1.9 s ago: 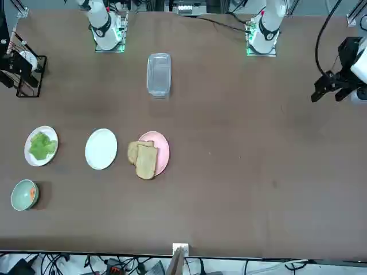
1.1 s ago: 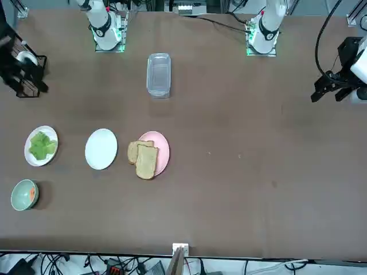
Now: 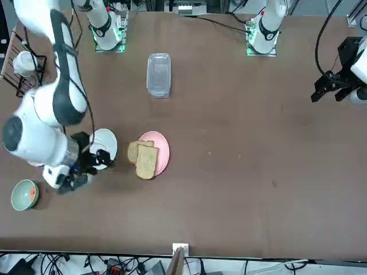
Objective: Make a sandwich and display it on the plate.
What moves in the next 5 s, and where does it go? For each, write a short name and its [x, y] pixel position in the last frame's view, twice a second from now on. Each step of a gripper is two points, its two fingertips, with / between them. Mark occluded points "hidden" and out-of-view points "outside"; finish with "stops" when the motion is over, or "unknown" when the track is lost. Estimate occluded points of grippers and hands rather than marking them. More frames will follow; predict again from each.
left gripper: [112, 163]/[97, 172] [126, 174]/[113, 185] [134, 174]/[123, 185] [138, 173]/[128, 184] [141, 172]/[132, 183] [145, 170]/[136, 180] [147, 169]/[138, 179] [150, 168]/[141, 178] [148, 171]/[142, 178] [147, 173]/[144, 178] [142, 174]/[140, 176]

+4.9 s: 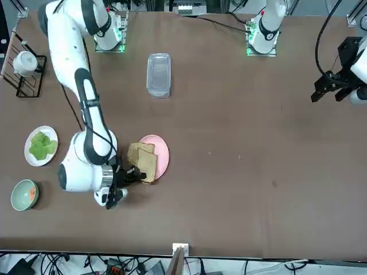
large bread slice: [146, 166] [130, 159] [110, 155] [85, 154] [84, 150] [85, 152] [87, 155] [93, 153] [97, 151] [99, 149] [100, 149]
left gripper: [146, 175]/[144, 178] [128, 170]/[127, 173] [106, 167]/[105, 169] [78, 166]/[77, 168] [76, 159]/[75, 162] [76, 160]/[75, 162] [76, 160]/[74, 162] [81, 158]/[80, 160] [87, 155]/[85, 158] [89, 154]/[88, 156] [90, 153]/[88, 156]

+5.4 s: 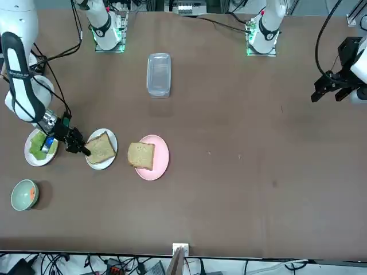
left gripper: [91, 153]/[89, 155] [91, 152]/[89, 155] [87, 150]/[85, 157] [84, 147]/[81, 159] [68, 139]/[68, 150] [45, 138]/[51, 148] [33, 147]/[41, 156] [32, 158]/[39, 166] [34, 164]/[39, 173] [36, 170]/[39, 179] [38, 175]/[40, 182]

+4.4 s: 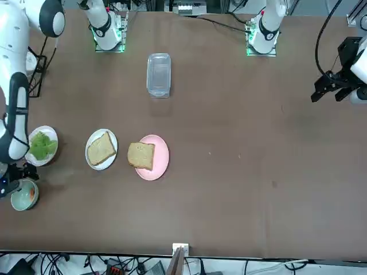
green bowl: [25, 195] [24, 195] [24, 194] [20, 193] [27, 192] [54, 182] [72, 170] [85, 162] [93, 158] [94, 155] [93, 153]
left gripper: [36, 169]/[39, 178] [37, 174]/[40, 182] [39, 179]/[40, 185] [36, 182]/[37, 185] [43, 180]/[44, 182] [67, 172]/[68, 174] [82, 163]/[82, 165] [94, 156]/[93, 158] [100, 152]/[99, 154] [98, 148]/[97, 150] [96, 145]/[95, 147]

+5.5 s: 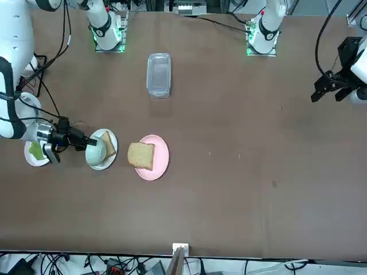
green bowl: [95, 151] [93, 150] [95, 148] [95, 146] [95, 143] [84, 144] [66, 157] [48, 172] [35, 181] [32, 184] [28, 187]
left gripper: [97, 142]/[96, 144] [94, 139]/[93, 142] [95, 136]/[94, 138] [95, 134]/[94, 136] [95, 131]/[93, 133] [84, 134]/[83, 136] [71, 147]/[71, 150] [59, 161]/[60, 163] [49, 168]/[50, 171] [47, 169]/[48, 174] [45, 171]/[47, 177]

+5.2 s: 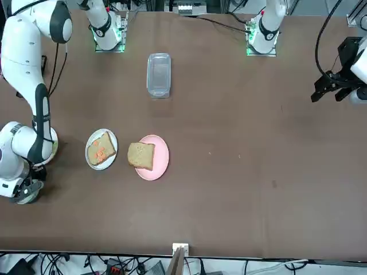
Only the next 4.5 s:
green lettuce leaf: [42, 146] [42, 146] [42, 146] [42, 146] [42, 146] [43, 146] [44, 147] [42, 147] [35, 147] [35, 156]
left gripper: [44, 171]/[46, 179] [37, 162]/[40, 171] [35, 151]/[39, 160] [40, 137]/[43, 146] [42, 131]/[45, 140] [44, 131]/[47, 140] [45, 136]/[47, 141] [42, 140]/[43, 142] [33, 140]/[34, 142] [32, 148]/[33, 150]

